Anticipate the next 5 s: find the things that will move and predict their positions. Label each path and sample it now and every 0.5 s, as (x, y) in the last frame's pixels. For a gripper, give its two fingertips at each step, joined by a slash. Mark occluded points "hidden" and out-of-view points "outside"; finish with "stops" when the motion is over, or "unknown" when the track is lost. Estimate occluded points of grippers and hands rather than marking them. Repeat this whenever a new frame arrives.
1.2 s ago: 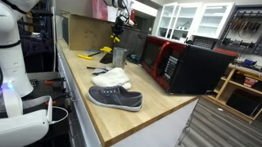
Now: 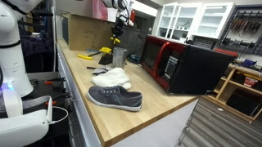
yellow T-handle hex key: (114, 45) (117, 38) (119, 32) (114, 26) (105, 27) (99, 30) (95, 40) (92, 50) (91, 57) (94, 58) (94, 66)
gripper: (116, 40)/(114, 39) (119, 35)/(117, 34) (121, 26)/(119, 25) (117, 20)/(115, 20) (109, 22)/(107, 21) (102, 22)/(100, 21) (98, 30)/(96, 29) (96, 43)/(94, 41) (98, 53)/(95, 50) (100, 53)/(97, 51) (108, 56)/(102, 52)

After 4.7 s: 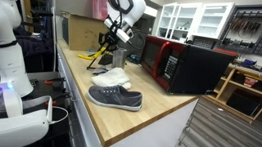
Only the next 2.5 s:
yellow T-handle hex key: (95, 58) (93, 72) stops
gripper: (102, 54)/(99, 52) (116, 54)/(107, 49) (129, 37)/(116, 34) (127, 28)/(116, 27) (120, 29)/(110, 27) (117, 32)/(107, 30)

